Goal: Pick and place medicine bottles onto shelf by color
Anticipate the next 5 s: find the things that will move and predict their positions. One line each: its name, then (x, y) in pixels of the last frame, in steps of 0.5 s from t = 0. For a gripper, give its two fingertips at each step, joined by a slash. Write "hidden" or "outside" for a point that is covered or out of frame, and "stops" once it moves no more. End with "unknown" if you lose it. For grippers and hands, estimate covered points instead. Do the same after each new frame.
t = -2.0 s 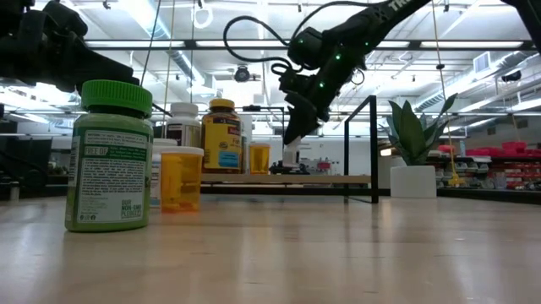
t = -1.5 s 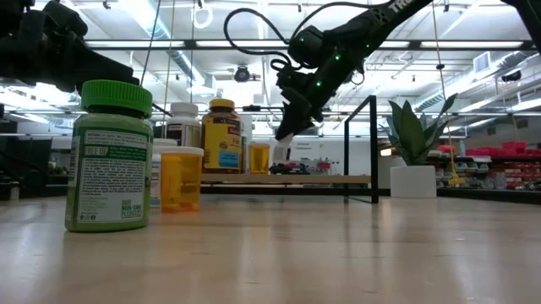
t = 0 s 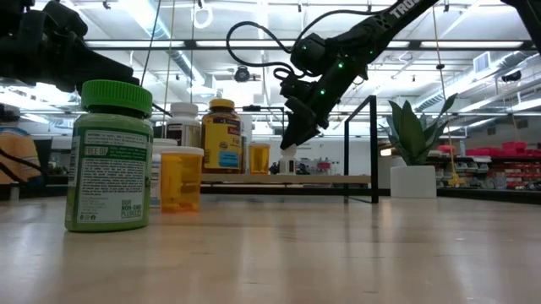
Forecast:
robot's right gripper: (280, 147)/(288, 148) (282, 108)/(291, 112) (257, 42)/(261, 56) outside/(244, 12) outside/(194, 23) (137, 41)/(144, 55) (158, 69)/(161, 80) (176, 80)/(176, 91) (186, 91)/(183, 104) (181, 143)/(181, 143) (181, 160)/(182, 157)

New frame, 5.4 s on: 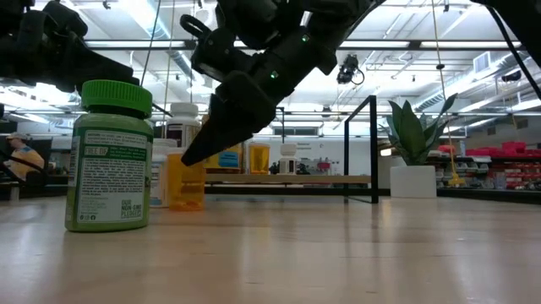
orange pill bottle: (186, 179) (227, 128) (252, 137) (261, 149) (259, 153) stops
robot's right gripper: (186, 161)/(188, 160) (232, 105)/(234, 107) (267, 122)/(272, 123) (257, 144)/(265, 144) (254, 141)/(264, 142) (252, 126)/(262, 129) (256, 81)/(263, 83) (241, 62)/(245, 67) (240, 62)/(243, 68) (238, 53)/(238, 62) (186, 28)/(191, 44)

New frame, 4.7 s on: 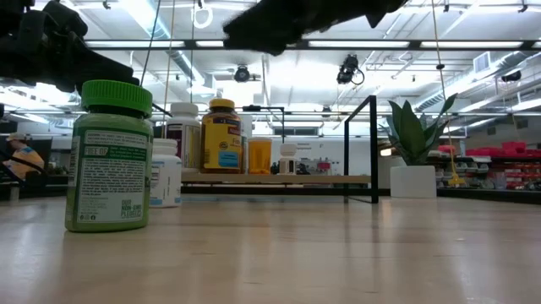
white bottle with blue label: (162, 173) (162, 173) (162, 173) (162, 173) (162, 173) (164, 173) (188, 136) (227, 141) (266, 147) (290, 151) (292, 152)
robot's right gripper: (225, 29)/(224, 43) (153, 32)/(162, 47) (129, 83)/(143, 92) (146, 130)/(161, 132) (151, 146)/(163, 146) (155, 147)/(163, 148) (181, 109)/(187, 113) (242, 102)/(246, 104) (278, 120)/(285, 121) (283, 134)/(292, 135) (282, 132)/(294, 133)

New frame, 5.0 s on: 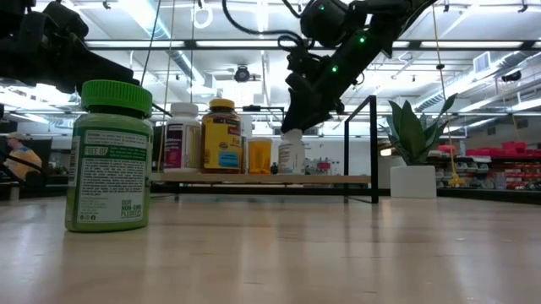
pink bottle: hidden hidden hidden hidden hidden hidden hidden hidden (241, 79) (295, 102) (311, 114)
robot's right gripper: (282, 132)/(294, 133) (274, 91)/(287, 95) (239, 45)/(251, 56) (154, 47)/(169, 61) (105, 75)/(123, 89) (105, 133)/(122, 137) (126, 151)/(136, 151) (163, 101)/(171, 105) (244, 47)/(250, 52) (288, 93)/(298, 94) (302, 104)/(313, 105)

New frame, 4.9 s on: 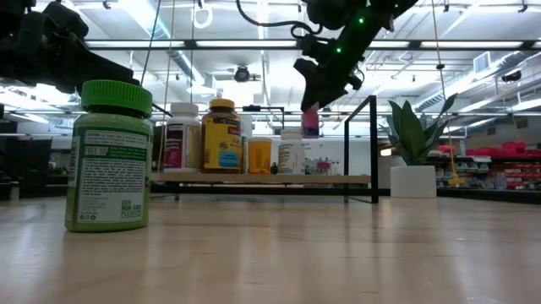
pink bottle: (310, 119) (310, 125) (312, 141) (316, 149) (318, 152) (319, 154) stops
robot's right gripper: (302, 109)/(313, 110) (298, 118)/(309, 118) (303, 134)/(314, 133) (306, 138)/(316, 136) (308, 142)/(313, 139) (309, 143)/(312, 143) (311, 144)/(315, 144) (313, 144)/(317, 143) (313, 136)/(317, 136) (260, 80)/(264, 87) (193, 51)/(197, 68)

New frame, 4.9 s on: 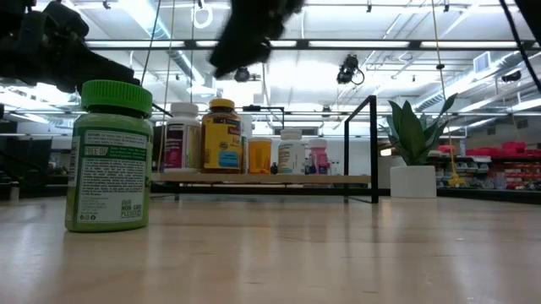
green bottle: (111, 157) (111, 157) (111, 157) (111, 157) (120, 159) (179, 109) (250, 88) (303, 107) (322, 132) (326, 141) (327, 146)
robot's right gripper: (215, 63)/(219, 76) (106, 12)/(114, 45) (67, 64)/(82, 84) (92, 99)/(110, 116) (122, 144)/(132, 150) (171, 107)/(176, 117) (248, 79)/(249, 85) (300, 99)/(303, 103) (317, 127)/(324, 124) (320, 139)/(329, 136) (321, 142)/(331, 138)

